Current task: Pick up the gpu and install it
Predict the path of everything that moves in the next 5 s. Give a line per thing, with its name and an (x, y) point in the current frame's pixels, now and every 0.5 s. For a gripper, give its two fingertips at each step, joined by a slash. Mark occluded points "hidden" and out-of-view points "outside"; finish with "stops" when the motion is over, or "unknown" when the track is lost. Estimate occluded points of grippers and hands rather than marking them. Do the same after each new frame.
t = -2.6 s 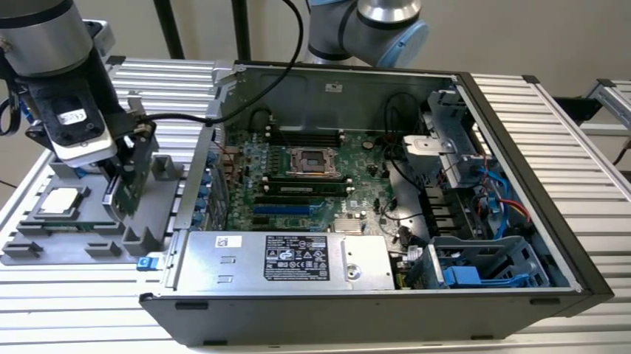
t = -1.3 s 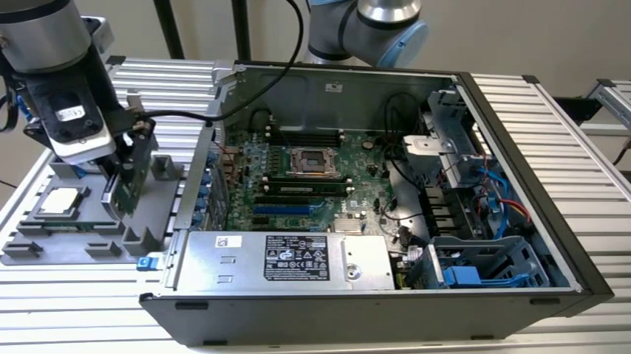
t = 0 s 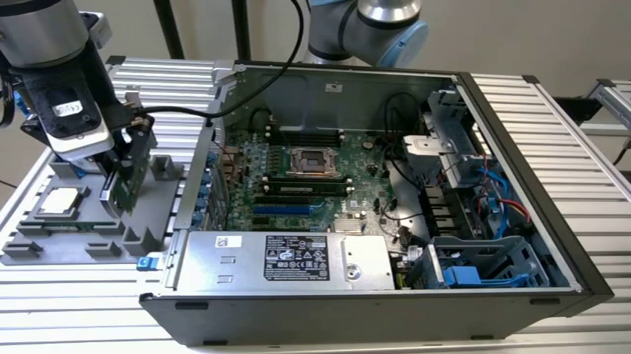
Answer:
green graphics card: (129, 167) (129, 167) (129, 166) (128, 165) (127, 162) (125, 159) (124, 157) (123, 156) stops
gripper: (118, 176)/(118, 176) (118, 176)/(118, 176) (118, 176)/(118, 176) (117, 174)/(117, 174) (115, 170)/(115, 170) (114, 167)/(114, 167) (113, 165)/(113, 165) stops

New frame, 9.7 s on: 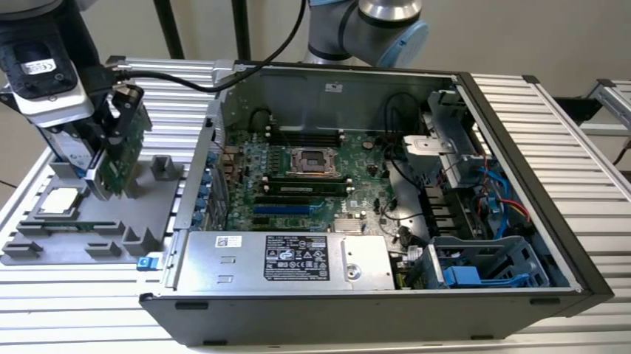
gripper: (107, 155)/(107, 155) (107, 155)/(107, 155) (107, 154)/(107, 154) (107, 154)/(107, 154) (106, 153)/(106, 153) (106, 153)/(106, 153) (105, 151)/(105, 151) (104, 150)/(104, 150) (103, 147)/(103, 147) stops

